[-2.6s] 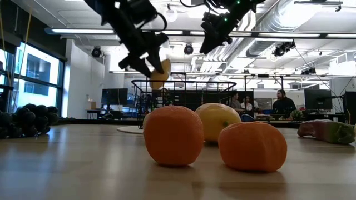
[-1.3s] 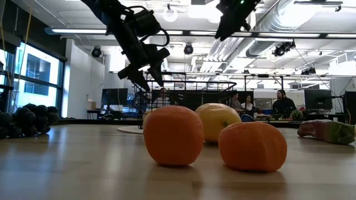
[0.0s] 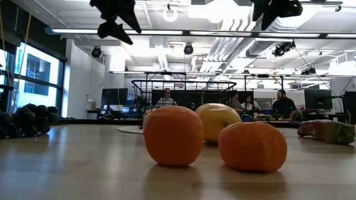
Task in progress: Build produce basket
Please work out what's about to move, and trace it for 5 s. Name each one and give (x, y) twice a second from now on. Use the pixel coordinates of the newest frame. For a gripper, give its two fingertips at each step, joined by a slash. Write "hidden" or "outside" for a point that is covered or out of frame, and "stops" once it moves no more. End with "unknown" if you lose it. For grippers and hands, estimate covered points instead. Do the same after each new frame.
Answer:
red and green pepper: (327, 131) (327, 131) (327, 131) (328, 131) (327, 130) (282, 94) (228, 54) (204, 57) (197, 83) (195, 98) hidden
robot's right gripper: (255, 23)/(263, 31) (276, 56)/(288, 62) (297, 100)/(317, 105) (304, 121)/(326, 126) (309, 129)/(320, 132) (273, 97)/(275, 98) (217, 46)/(218, 47) (201, 50)/(202, 51) (194, 81)/(194, 81) (195, 96)/(195, 96) (193, 91)/(195, 91)

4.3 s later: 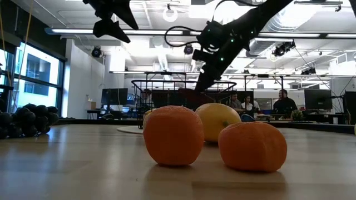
yellow lemon: (163, 123) (163, 123) (163, 123) (163, 123) (163, 123) (163, 123) (163, 123) (163, 123) (163, 123) (163, 118) (164, 113)
robot's left gripper: (130, 42)/(138, 32) (131, 42)/(138, 32) (131, 42)/(138, 32) (131, 42)/(137, 32) (134, 41)/(138, 26) (141, 45)/(139, 30) (168, 51)/(158, 43) (180, 77)/(168, 75) (177, 109)/(158, 113) (176, 121)/(159, 126) (171, 123)/(164, 124)
robot's right gripper: (194, 94)/(195, 94) (195, 97)/(196, 96) (195, 84)/(198, 84) (194, 68)/(198, 69) (191, 43)/(198, 46) (210, 30)/(218, 31) (222, 23)/(231, 25) (227, 23)/(236, 25) stops

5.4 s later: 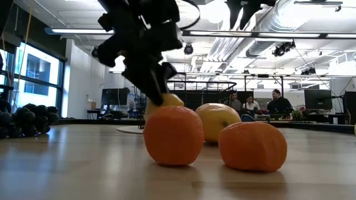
yellow lemon: (164, 108) (172, 63) (166, 73) hidden hidden hidden hidden hidden hidden hidden hidden
robot's left gripper: (172, 107)/(168, 107) (174, 63)/(173, 62) (164, 72)/(166, 72) (163, 88)/(165, 89) (161, 89)/(164, 90) (158, 66)/(162, 66) (150, 38)/(153, 40) (146, 35)/(149, 37) (147, 36)/(149, 37) (149, 35)/(150, 36) (151, 33)/(151, 33)
robot's right gripper: (232, 30)/(240, 30) (235, 36)/(242, 37) (235, 37)/(242, 38) (235, 37)/(241, 38) (236, 37)/(242, 38) (241, 29)/(247, 32) (247, 6)/(256, 12) outside outside outside outside

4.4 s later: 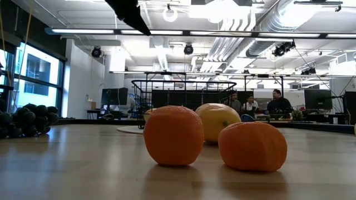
green lime: hidden hidden hidden hidden hidden hidden (219, 44) (187, 58) (178, 67) (172, 86) hidden
robot's left gripper: (148, 35)/(150, 36) (151, 33)/(151, 34) (150, 33)/(151, 34) (151, 32)/(151, 34) (148, 34)/(149, 36) (134, 46)/(134, 46) (131, 48)/(132, 46) (125, 51)/(128, 50) (122, 53)/(127, 51) stops
robot's right gripper: outside outside outside outside outside (268, 49)/(294, 51) (212, 47)/(225, 49) (184, 58)/(192, 62) (175, 67)/(181, 72) (169, 86)/(174, 91) (173, 96)/(180, 102)

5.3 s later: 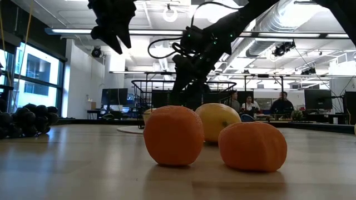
bunch of dark grapes: (26, 121) (26, 121) (26, 121) (26, 121) (26, 122) (26, 121) (30, 119) (70, 101) (111, 85) (126, 87) (142, 89)
robot's left gripper: (122, 54)/(130, 50) (115, 59)/(123, 53) (87, 75)/(98, 70) (53, 86)/(66, 85) (37, 106)/(53, 105) (29, 130)/(47, 128) (42, 131)/(46, 130) (83, 110)/(83, 110) (140, 58)/(140, 58) (161, 36)/(161, 36) (160, 72)/(160, 72)
robot's right gripper: (173, 95)/(181, 103) (174, 81)/(183, 89) (181, 66)/(190, 73) (181, 51)/(191, 58) (176, 44)/(188, 52) (173, 38)/(185, 48) (177, 36)/(190, 44) (191, 27)/(202, 34) (201, 33)/(211, 37) (208, 41)/(216, 42) (212, 45)/(220, 46)

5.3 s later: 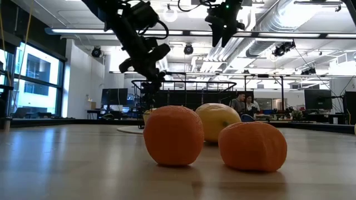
bunch of dark grapes: (151, 91) (151, 94) (159, 108) stops
robot's left gripper: (155, 81)/(155, 81) (151, 82)/(155, 82) (149, 81)/(156, 80) (147, 58)/(152, 55) (130, 41)/(135, 37) (125, 44)/(129, 41) stops
robot's right gripper: (214, 47)/(222, 47) (214, 47)/(222, 47) (218, 43)/(226, 43) (223, 33)/(232, 38) (225, 21)/(238, 28) (219, 30)/(240, 39) (201, 48)/(228, 64) (193, 65)/(224, 83) (184, 47)/(215, 66) (194, 59)/(227, 72) (197, 90)/(230, 98)

